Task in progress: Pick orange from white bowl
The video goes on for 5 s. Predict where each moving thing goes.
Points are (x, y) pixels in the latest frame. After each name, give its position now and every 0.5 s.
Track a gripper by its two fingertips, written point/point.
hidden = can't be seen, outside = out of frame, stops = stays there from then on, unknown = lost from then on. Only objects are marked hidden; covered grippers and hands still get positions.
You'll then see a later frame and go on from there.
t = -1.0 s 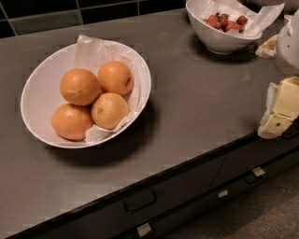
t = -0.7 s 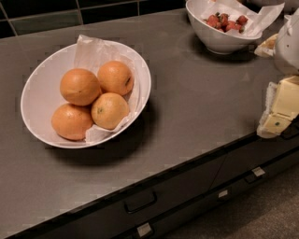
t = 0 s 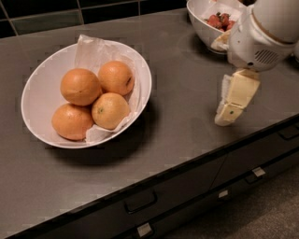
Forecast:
robot gripper with yellow fingers: (220, 123)/(212, 46) (205, 120)/(197, 42) (191, 116)/(181, 36) (165, 110)/(154, 26) (136, 109)/(125, 27) (130, 107)/(118, 25) (113, 102)/(98, 21) (105, 104)/(91, 30) (99, 109)/(84, 40) (96, 110)/(80, 42) (91, 112)/(74, 45)

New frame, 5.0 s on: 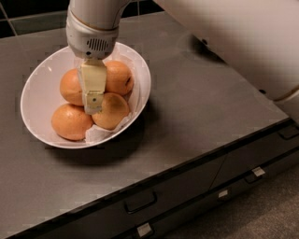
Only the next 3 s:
robot gripper with yellow fingers: (91, 112)/(74, 45) (88, 113)/(71, 50) (85, 113)/(69, 55) (84, 114)/(68, 59) (83, 115)/(67, 63) (80, 109)/(68, 71) (79, 107)/(69, 72)

